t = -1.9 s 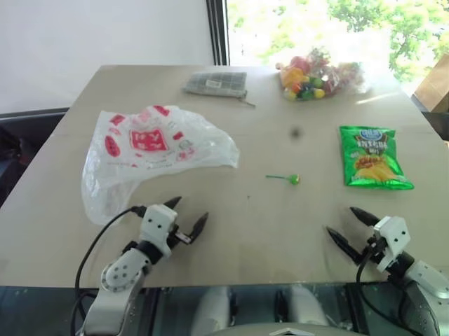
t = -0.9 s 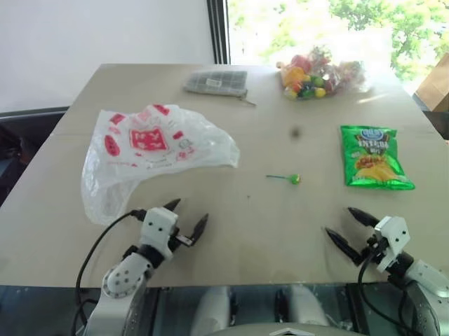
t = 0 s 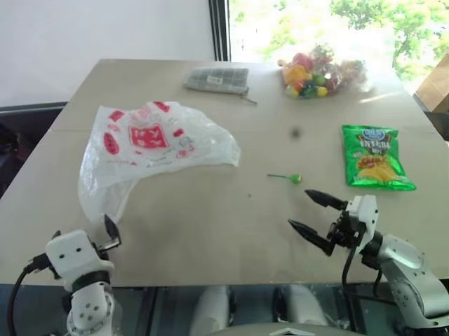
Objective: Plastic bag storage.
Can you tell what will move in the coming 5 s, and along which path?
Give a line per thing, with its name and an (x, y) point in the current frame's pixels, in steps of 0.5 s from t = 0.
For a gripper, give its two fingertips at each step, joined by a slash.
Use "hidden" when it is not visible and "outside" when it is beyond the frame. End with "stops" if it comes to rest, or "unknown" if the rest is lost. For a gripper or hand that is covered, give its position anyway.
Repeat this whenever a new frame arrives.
white plastic bag with red print: (145, 151) (143, 151) (157, 140) (167, 135) (169, 135) (169, 137) (173, 138) (185, 139) (211, 125) (224, 122) (228, 125)
green lollipop: (288, 178) (288, 178) (288, 178) (284, 177) (279, 174) (271, 172) (235, 163) (200, 160) hidden (227, 138) (229, 138)
green chip packet: (373, 158) (373, 158) (373, 158) (373, 158) (373, 158) (371, 156) (368, 155) stops
left gripper: (58, 230)/(105, 214) (95, 210)/(107, 205) (134, 192)/(137, 190) (159, 183)/(162, 182) (172, 182)/(175, 181) (177, 183)/(180, 183) (191, 180)/(194, 180) (205, 183)/(208, 183) (212, 176)/(215, 176) (207, 161)/(210, 161) (205, 152)/(208, 152)
right gripper: (288, 220)/(304, 190) (280, 231)/(293, 195) (278, 203)/(293, 172) (284, 184)/(293, 169) (287, 181)/(292, 175) (271, 182)/(286, 164) (237, 168)/(244, 157) (207, 157)/(213, 149) (225, 128)/(231, 119) (235, 124)/(249, 111) (264, 153)/(284, 133)

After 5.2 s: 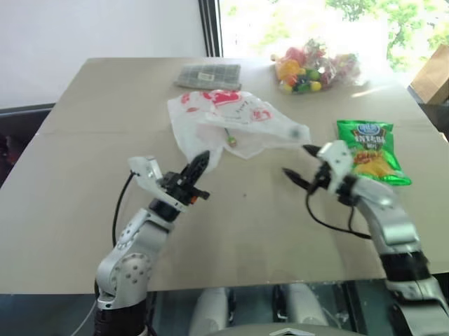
white plastic bag with red print: (229, 126) (228, 127) (225, 129) (225, 129) (230, 127) (236, 125) (236, 126) (229, 122) (225, 115) (221, 114) (217, 114)
green chip packet: (369, 153) (362, 150) (354, 145) (350, 127) (339, 110) (307, 134) (281, 176) (256, 137) (229, 118) (217, 119) (215, 120)
left gripper: (207, 151)/(210, 151) (211, 153)/(214, 154) (215, 155)/(217, 156) (212, 154)/(214, 155) (210, 153)/(212, 153) (209, 153)/(212, 153) (211, 155)/(214, 155) (214, 155)/(216, 155) (216, 155)/(219, 156) (216, 155)/(219, 156) (212, 155)/(215, 155)
right gripper: (282, 168)/(302, 146) (327, 161)/(347, 144) (359, 150)/(375, 142) (360, 136)/(368, 130) (359, 120)/(363, 116) (340, 134)/(343, 130) (315, 169)/(317, 164) (282, 138)/(284, 133) (241, 141)/(254, 127) (264, 139)/(284, 124) (291, 124)/(304, 117)

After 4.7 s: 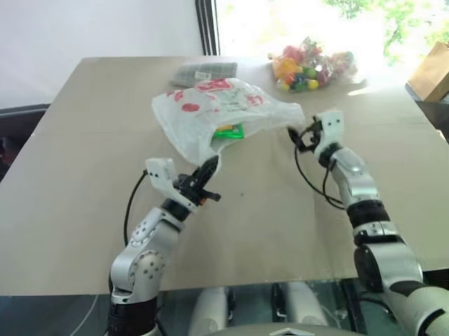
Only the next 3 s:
white plastic bag with red print: (217, 114) (218, 114) (238, 71) (253, 50) (253, 91) (253, 136) (255, 150)
green chip packet: (214, 119) (215, 120) (231, 90) (249, 80) (252, 111) (252, 139) (253, 145)
left gripper: (215, 155)/(218, 156) (210, 154)/(212, 155) (152, 62)/(155, 62) (131, 15)/(135, 16) (148, 82)/(162, 86) (157, 172)/(182, 181) (161, 220)/(189, 234)
right gripper: (288, 127)/(309, 116) (293, 122)/(301, 117) (341, 48)/(345, 47) (371, 0)/(376, 0) (346, 77)/(356, 69) (322, 182)/(338, 165) (323, 224)/(339, 204)

